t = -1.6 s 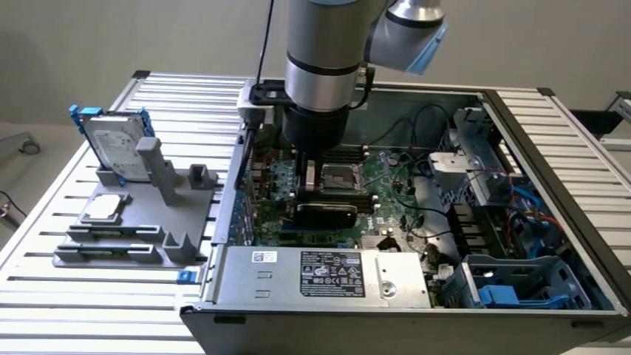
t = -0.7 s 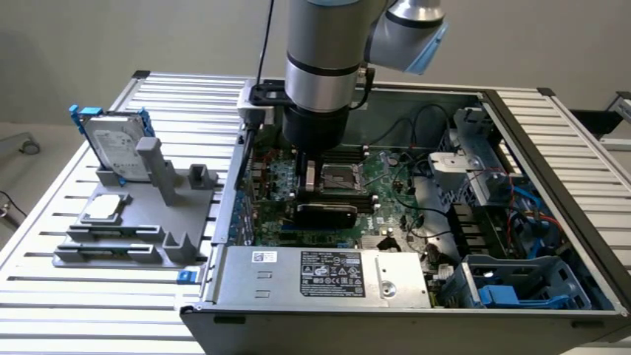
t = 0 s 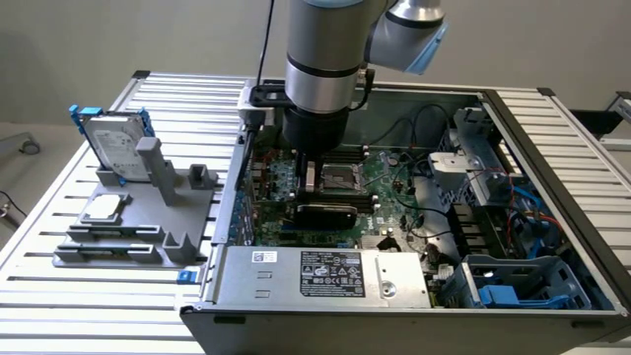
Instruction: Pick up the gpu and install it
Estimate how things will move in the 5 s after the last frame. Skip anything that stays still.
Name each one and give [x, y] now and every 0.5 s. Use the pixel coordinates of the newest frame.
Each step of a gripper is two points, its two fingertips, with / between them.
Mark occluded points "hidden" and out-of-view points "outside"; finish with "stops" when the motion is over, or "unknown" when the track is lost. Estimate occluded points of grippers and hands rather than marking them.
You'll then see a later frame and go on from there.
gripper: [304, 199]/[304, 199] [304, 199]/[304, 199] [304, 197]/[304, 197] [303, 194]/[303, 194] [299, 193]/[299, 194] [293, 193]/[293, 193] [287, 194]/[287, 194] [280, 195]/[280, 196] [274, 197]/[274, 197] [269, 196]/[269, 196] [267, 195]/[267, 195]

